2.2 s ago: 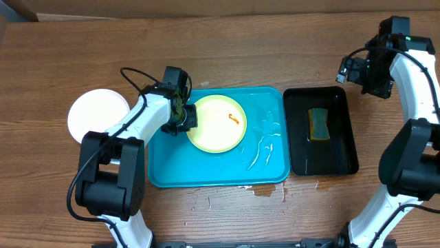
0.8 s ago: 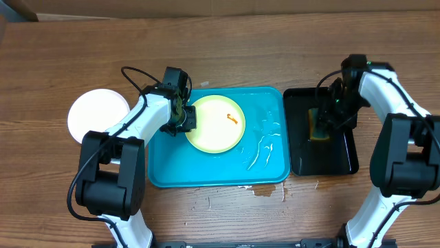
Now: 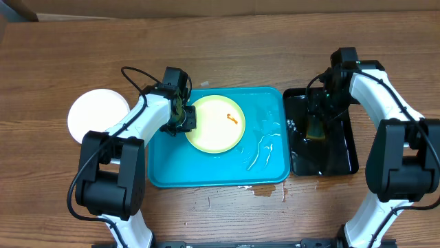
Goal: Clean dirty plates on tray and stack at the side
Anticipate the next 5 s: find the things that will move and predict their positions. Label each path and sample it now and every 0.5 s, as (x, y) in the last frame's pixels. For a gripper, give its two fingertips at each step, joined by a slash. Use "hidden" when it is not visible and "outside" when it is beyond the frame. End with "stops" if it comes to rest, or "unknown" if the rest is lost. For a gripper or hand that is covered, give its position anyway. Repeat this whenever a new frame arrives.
green and yellow sponge: (316, 125) (316, 123) (316, 126) (315, 129) (316, 131) (322, 132) (322, 128) (320, 125) (304, 117) (288, 109) hidden
robot's left gripper: (184, 127)/(188, 127) (184, 127)/(189, 127) (184, 127)/(189, 127) (183, 127)/(190, 126) (179, 127)/(193, 126) (187, 125)/(187, 125) (186, 124)/(190, 123) (189, 123)/(190, 123) (189, 123)/(190, 123) (192, 123)/(192, 123) (193, 123)/(193, 123)
robot's right gripper: (306, 117)/(320, 120) (310, 118)/(314, 119) (304, 110)/(319, 114) (304, 121)/(321, 124) (315, 130)/(315, 130) (324, 127)/(324, 127) (321, 121)/(321, 121) (323, 116)/(323, 116) (324, 121)/(324, 121) (294, 104)/(294, 104) (239, 101)/(239, 101)

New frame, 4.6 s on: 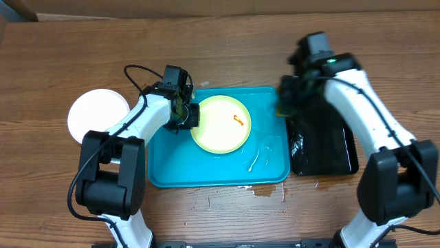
green and yellow sponge: (285, 107) hidden hidden hidden (242, 120) (240, 115) (239, 110) (239, 115) (238, 121) (235, 122) (230, 114)
robot's right gripper: (279, 100)/(279, 100) (239, 101)/(239, 101) (244, 112)/(244, 112) (242, 119)/(242, 119) (240, 118)/(240, 118) (235, 120)/(235, 120) (234, 106)/(234, 106) (240, 114)/(240, 114) (237, 118)/(237, 118) (236, 121)/(236, 121) (220, 120)/(220, 120)

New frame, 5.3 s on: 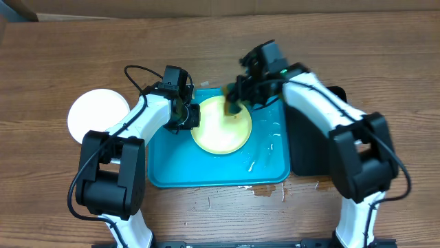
yellow plate: (221, 125) (221, 125) (221, 125) (221, 125) (221, 125) (221, 125) (222, 125) (215, 121) (209, 105) (232, 86) (279, 84)
green and yellow sponge: (231, 99) (229, 106) (230, 113) (220, 116) (240, 98) (305, 115) (319, 121) stops
robot's left gripper: (193, 123)/(193, 123) (193, 124)/(193, 124) (193, 124)/(193, 124) (193, 124)/(193, 124) (192, 124)/(193, 124) (189, 124)/(196, 124) (190, 130)/(196, 130) (186, 130)/(186, 130) (179, 102)/(179, 102) (192, 84)/(192, 84) (250, 76)/(250, 76)
robot's right gripper: (232, 99)/(232, 99) (235, 102)/(235, 102) (232, 112)/(232, 112) (219, 117)/(219, 117) (231, 95)/(231, 95) (315, 110)/(315, 110) (310, 113)/(333, 116) (326, 94)/(358, 102) (325, 91)/(357, 99) (329, 83)/(359, 92) (398, 91)/(424, 114)

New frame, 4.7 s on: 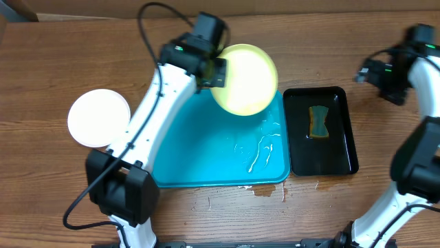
yellow plate: (243, 79) (302, 87) (342, 98) (341, 90) (277, 75) (157, 79) (104, 92) (101, 105) (98, 114) (98, 116) (99, 118)
robot's left gripper: (213, 75)/(213, 75) (272, 74)/(272, 74) (325, 78)/(325, 78) (329, 69)/(329, 70) (254, 59)/(254, 59) (112, 79)/(112, 79) (69, 114)/(70, 114) (73, 126)/(73, 126) (69, 131)/(70, 131) (69, 135)/(91, 109) (89, 120)/(112, 98)
robot's right gripper: (356, 82)/(384, 97) (409, 95)/(433, 119) stops

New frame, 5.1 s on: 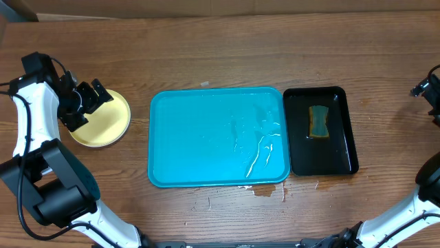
robot's right gripper: (411, 96)/(434, 120) (411, 96)/(434, 120) (427, 80)/outside (372, 49)/(419, 58) (401, 131)/outside (385, 136)/outside (342, 134)/(389, 124) (322, 137)/(361, 129) (318, 142)/(355, 138) stops

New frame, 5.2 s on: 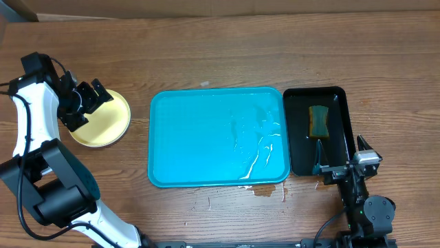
robot's left gripper: (89, 120)/(112, 98) (96, 116)/(120, 95) (126, 82)/(160, 71) (120, 89)/(159, 84) (125, 109)/(163, 109) (101, 117)/(145, 123) (101, 135)/(139, 133) (118, 149)/(150, 141) (120, 148)/(156, 144) stops

